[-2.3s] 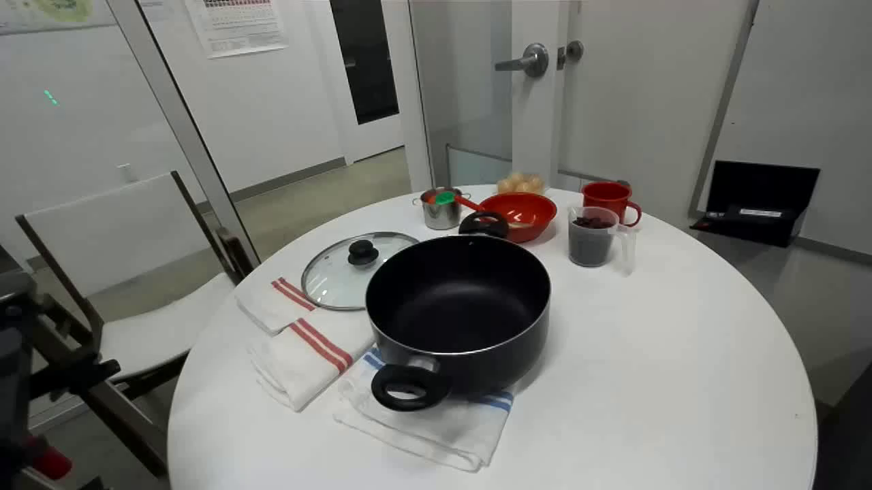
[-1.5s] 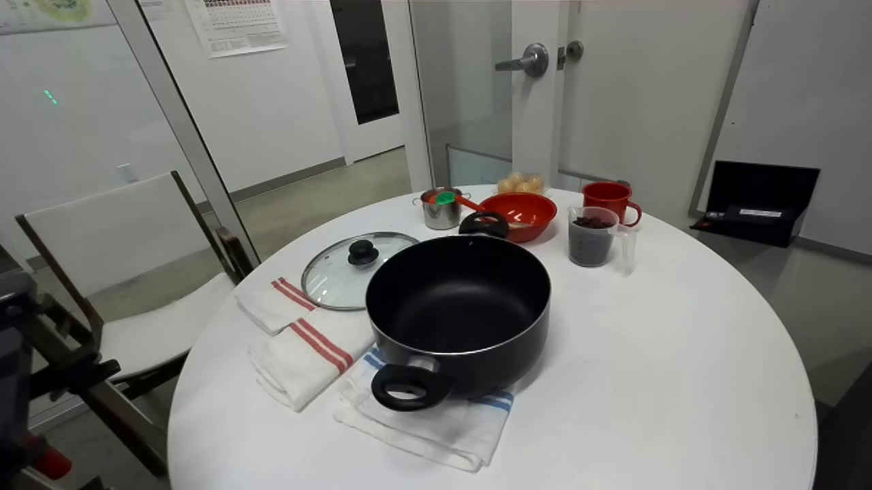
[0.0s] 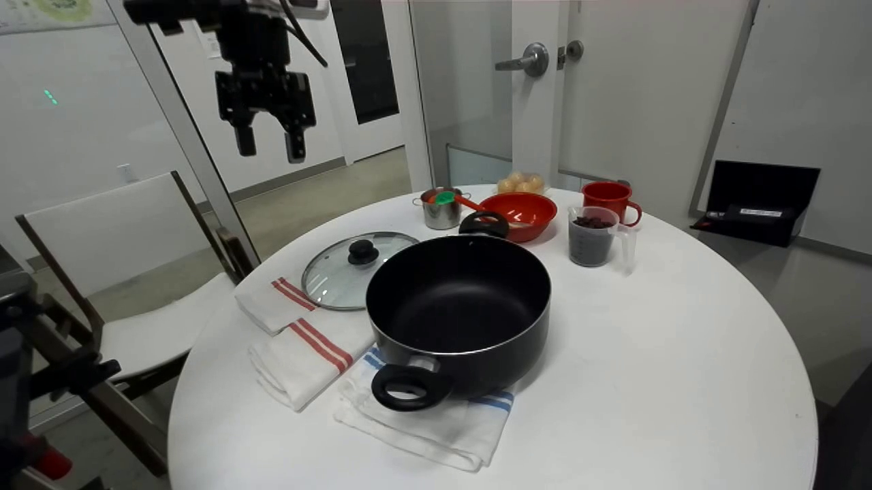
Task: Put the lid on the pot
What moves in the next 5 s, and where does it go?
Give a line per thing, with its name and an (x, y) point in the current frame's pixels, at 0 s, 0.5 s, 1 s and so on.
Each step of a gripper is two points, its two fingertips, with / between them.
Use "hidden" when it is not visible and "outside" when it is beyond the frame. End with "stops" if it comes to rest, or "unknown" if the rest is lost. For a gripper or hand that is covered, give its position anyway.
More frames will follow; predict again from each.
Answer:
glass lid with black knob: (361, 270) (361, 270) (361, 270) (361, 270) (361, 270) (362, 270) (362, 265) (360, 244) (360, 218) (374, 198) (398, 203)
gripper: (298, 162)/(254, 156) (346, 218)/(305, 210) (363, 233)/(324, 225) (372, 251)/(334, 242) (381, 258)/(344, 249) (377, 255)/(357, 251) (377, 254)/(357, 249) (372, 230)/(352, 226) (371, 203)/(350, 200) (386, 178)/(363, 176) (411, 178)/(387, 175)

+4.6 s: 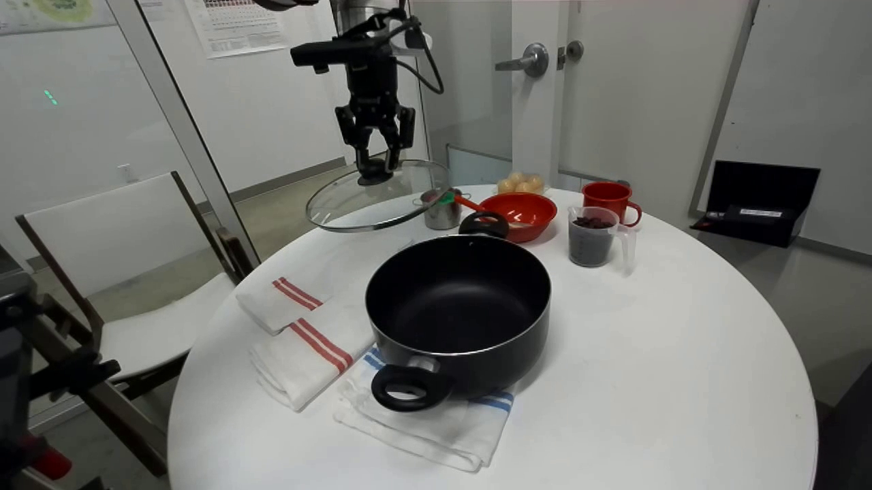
glass lid with black knob: (377, 195) (403, 205) (425, 224) (438, 241) (445, 260) (446, 276) (449, 283) (453, 285) (458, 289) stops
gripper: (391, 176)/(368, 174) (415, 181)/(391, 178) (439, 200)/(414, 194) (455, 217)/(430, 206) (458, 239)/(434, 226) (459, 256)/(435, 242) (462, 261)/(439, 247) (466, 264)/(443, 250) (471, 268)/(447, 254) stops

